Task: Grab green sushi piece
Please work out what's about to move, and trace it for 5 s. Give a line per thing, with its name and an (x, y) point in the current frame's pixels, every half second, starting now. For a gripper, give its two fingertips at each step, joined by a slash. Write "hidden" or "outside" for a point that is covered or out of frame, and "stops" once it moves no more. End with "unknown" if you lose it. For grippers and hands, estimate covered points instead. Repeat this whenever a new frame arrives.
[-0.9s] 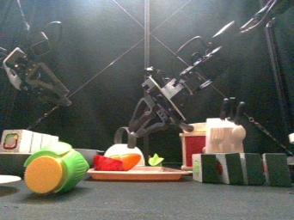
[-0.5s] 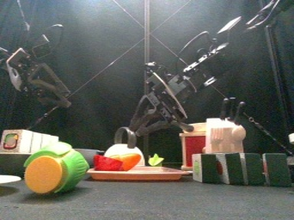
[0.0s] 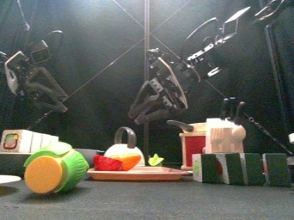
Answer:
right gripper: (130, 116)/(137, 122) (140, 108)/(149, 124) (152, 101)/(163, 128) (145, 95)/(162, 122) (148, 83)/(166, 106) (158, 87)/(178, 101) (164, 91)/(185, 101) (168, 90)/(190, 102) (177, 94)/(190, 102) (185, 106)/(190, 115) (191, 132)/(196, 141)

